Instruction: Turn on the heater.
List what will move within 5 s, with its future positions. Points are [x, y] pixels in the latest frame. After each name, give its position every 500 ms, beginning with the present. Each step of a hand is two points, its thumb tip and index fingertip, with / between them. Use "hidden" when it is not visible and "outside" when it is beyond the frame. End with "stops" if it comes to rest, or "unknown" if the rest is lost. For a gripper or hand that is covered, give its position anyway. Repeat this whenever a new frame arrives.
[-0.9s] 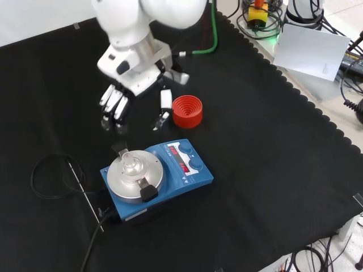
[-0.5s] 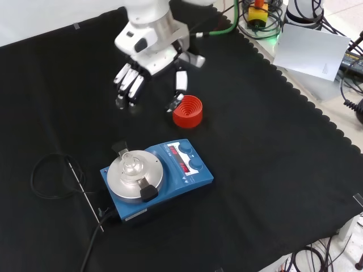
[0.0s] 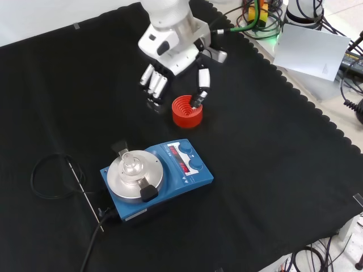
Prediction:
white and black robot hand: [193, 108]/[161, 111] [201, 114]/[172, 121] [209, 121]/[184, 132] [217, 127]/[196, 142] [221, 134]/[200, 152] [220, 135]/[197, 155] [218, 137]/[195, 158] [217, 138]/[193, 159] [217, 139]/[194, 160] stops

